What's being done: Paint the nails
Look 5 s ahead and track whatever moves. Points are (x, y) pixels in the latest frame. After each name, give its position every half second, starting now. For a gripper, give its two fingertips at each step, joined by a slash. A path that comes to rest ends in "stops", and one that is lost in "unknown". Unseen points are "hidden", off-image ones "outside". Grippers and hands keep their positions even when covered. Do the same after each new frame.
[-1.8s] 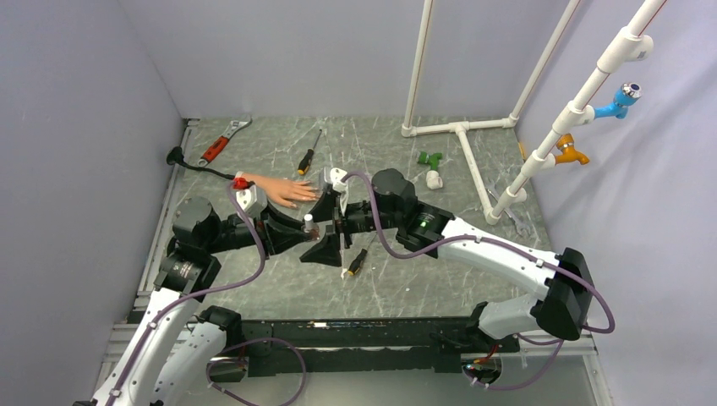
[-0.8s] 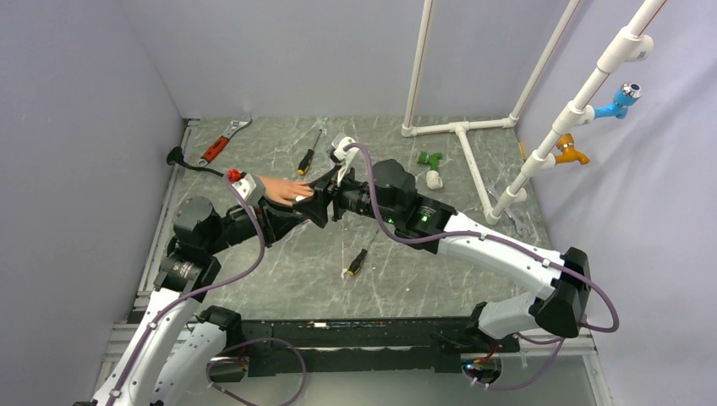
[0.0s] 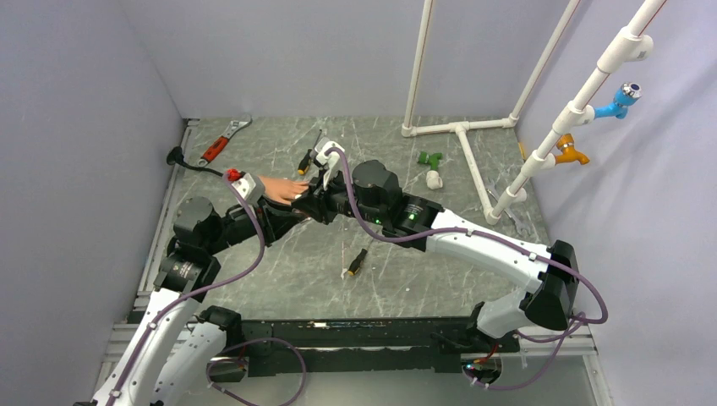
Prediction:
pink nail polish bottle: (303, 215) (307, 227) (312, 245) (314, 253) (313, 242) (308, 228) (303, 216) (303, 216) (303, 218) (306, 230) (313, 249)
white nail polish brush cap: (299, 201) (303, 212) (308, 231) (310, 240) (310, 232) (306, 217) (301, 204) (299, 202) (298, 204) (301, 216) (309, 236)
robot's left gripper: (300, 211)/(303, 215) (302, 219)/(305, 223) (310, 240)/(310, 246) (312, 250)/(312, 256) (312, 239)/(312, 244) (307, 224)/(308, 229) (301, 214)/(304, 218) (300, 213)/(303, 217) (300, 214)/(303, 218) (306, 229)/(308, 234) (312, 247)/(312, 253)
robot's right gripper: (293, 202)/(296, 198) (296, 211)/(298, 208) (303, 236)/(303, 233) (305, 248)/(304, 244) (309, 261)/(306, 224) (307, 228)/(320, 198) (295, 209)/(309, 190) (292, 201)/(303, 190) (294, 204)/(297, 200) (300, 221)/(303, 217) (304, 242)/(305, 235)

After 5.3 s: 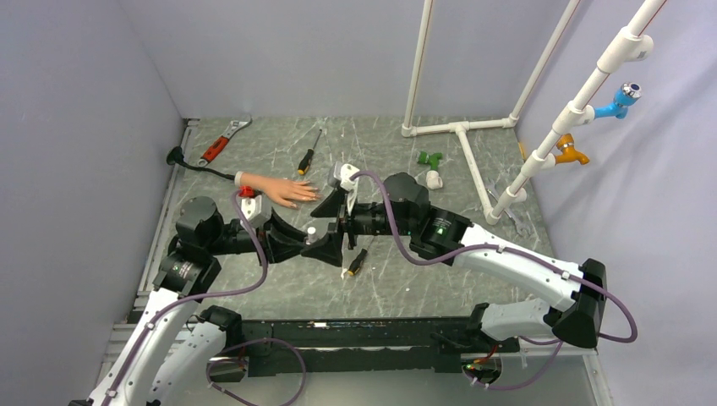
pink nail polish bottle: (313, 242) (306, 226) (303, 216) (304, 215) (304, 217) (307, 227) (313, 246) (316, 252) (316, 253) (314, 248) (308, 232)
white nail polish brush cap: (311, 232) (304, 216) hidden hidden hidden hidden (305, 232) (309, 237) (311, 239) (311, 236) (306, 222)
robot's left gripper: (312, 241)/(313, 246) (302, 217)/(305, 221) (301, 214)/(304, 218) (300, 213)/(303, 217) (300, 215)/(303, 219) (304, 223)/(307, 226) (312, 243)/(313, 248) (314, 248)/(314, 253) (313, 248)/(314, 254) (312, 247)/(312, 253) (307, 227)/(309, 232)
robot's right gripper: (302, 250)/(311, 214) (307, 207)/(331, 185) (297, 199)/(312, 188) (294, 201)/(303, 194) (295, 203)/(299, 200) (299, 212)/(302, 208) (300, 236)/(300, 230) (305, 243)/(305, 237) (307, 245)/(306, 239) (307, 243)/(307, 238) (311, 242)/(317, 212)

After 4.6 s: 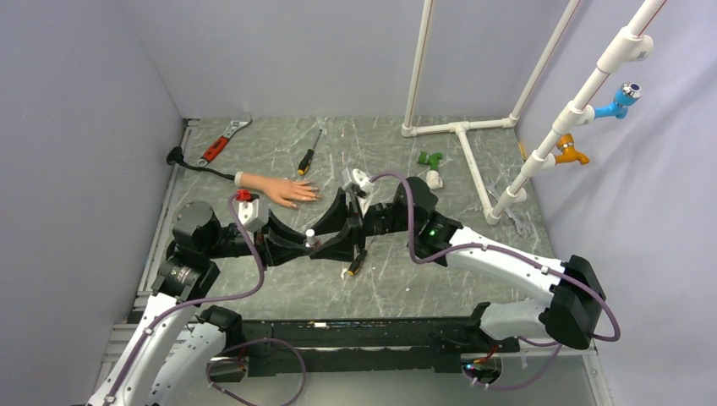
pink nail polish bottle: (314, 246) (306, 226) (304, 219) (307, 226) (311, 236) (315, 245) (312, 237) (309, 229) (305, 222) hidden hidden
white nail polish brush cap: (310, 236) (305, 216) (302, 208) (304, 214) (308, 223) (311, 232) (309, 225) (307, 218) (302, 212) hidden hidden
robot's left gripper: (312, 243)/(312, 249) (305, 223)/(307, 228) (302, 219)/(305, 223) (301, 218)/(304, 222) (302, 222)/(304, 227) (311, 240)/(312, 246) (312, 248)/(312, 254) (309, 231)/(311, 236) (302, 219)/(305, 224) (298, 217)/(301, 221) (292, 210)/(296, 215)
robot's right gripper: (309, 254)/(306, 234) (312, 229)/(322, 201) (299, 215)/(311, 199) (293, 212)/(299, 204) (296, 215)/(299, 210) (305, 236)/(307, 230) (307, 255)/(308, 236) (312, 242)/(323, 210) (302, 219)/(314, 199) (295, 208)/(308, 193) (282, 202)/(298, 191)

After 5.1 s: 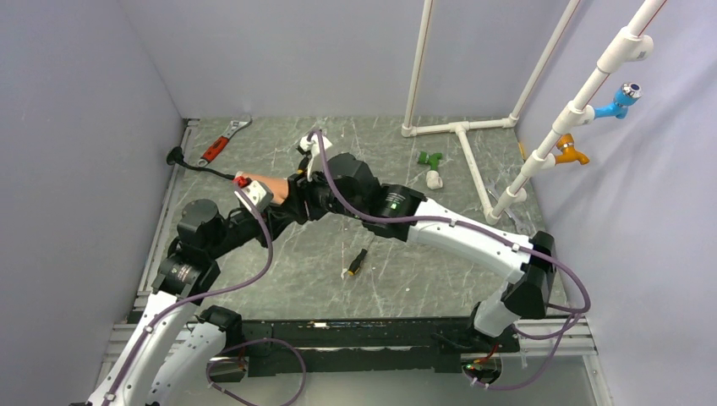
pink nail polish bottle: hidden hidden hidden (297, 221) (307, 240) (315, 257) (317, 261) (316, 254) (312, 238) (308, 227) (304, 223)
white nail polish brush cap: hidden hidden hidden hidden (304, 227) (310, 243) (311, 247) (313, 242) (310, 229) (306, 218) (303, 213)
robot's left gripper: (292, 210)/(296, 214) (291, 211)/(295, 215) (292, 211)/(295, 215) (292, 216)/(296, 220) (307, 237)/(308, 242) (314, 255)/(314, 260) (316, 257)/(316, 263) (315, 253)/(315, 259) (311, 237)/(313, 242) (305, 226)/(308, 231) (302, 222)/(304, 226)
robot's right gripper: (282, 205)/(298, 195) (285, 207)/(295, 201) (289, 205)/(294, 201) (290, 210)/(294, 207) (302, 233)/(305, 228) (306, 252)/(307, 247) (308, 255)/(308, 250) (309, 251)/(309, 246) (308, 251)/(315, 223) (312, 218)/(329, 198) (300, 218)/(318, 200)

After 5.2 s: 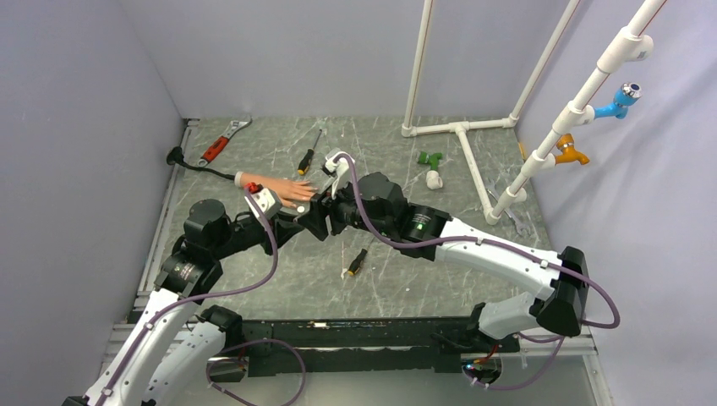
pink nail polish bottle: (303, 221) (301, 221) (300, 221) (302, 225) (309, 240) (310, 243) (311, 242) stops
white nail polish brush cap: (301, 211) (300, 210) (299, 209) (300, 213) (305, 228) (308, 234) (308, 233) (308, 232) (309, 231) (311, 228) (314, 224)
robot's left gripper: (300, 220)/(303, 225) (299, 219)/(302, 224) (298, 220)/(302, 224) (299, 222)/(302, 226) (309, 240)/(310, 245) stops
robot's right gripper: (299, 218)/(315, 203) (292, 214)/(302, 205) (297, 213)/(301, 209) (296, 215)/(300, 210) (306, 234)/(308, 228) (306, 253)/(313, 224) (309, 249)/(313, 219) (304, 244)/(306, 225) (305, 235)/(305, 230) (308, 232)/(309, 227) (310, 225)/(311, 221)

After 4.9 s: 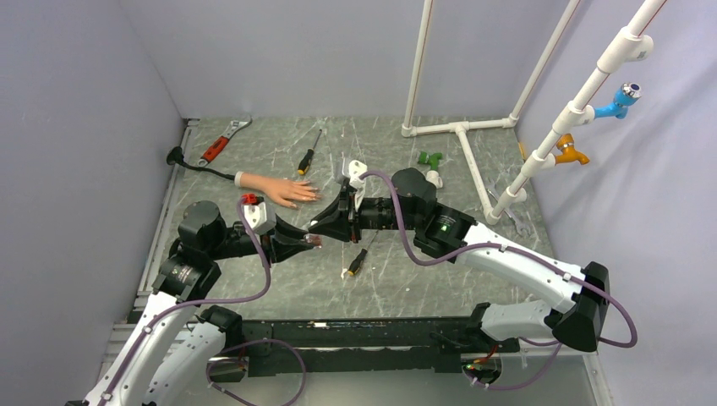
pink nail polish bottle: (314, 239) (315, 238) (314, 235) (311, 232) (294, 219) (280, 210) (274, 206) stops
white nail polish brush cap: (314, 224) (315, 221) (315, 214) (322, 190) (336, 158) hidden hidden hidden hidden hidden hidden
robot's left gripper: (311, 238)/(312, 243) (312, 236)/(313, 242) (312, 235)/(313, 240) (311, 232)/(312, 238) (294, 219)/(298, 224) (275, 207)/(280, 211) stops
robot's right gripper: (310, 226)/(311, 221) (311, 223)/(312, 218) (311, 218)/(312, 213) (317, 192)/(319, 188) (338, 149)/(342, 146) (324, 155)/(327, 153) (314, 174)/(317, 173) (313, 185)/(316, 184) (308, 188)/(311, 187) (301, 186)/(304, 185) (297, 184)/(300, 183)

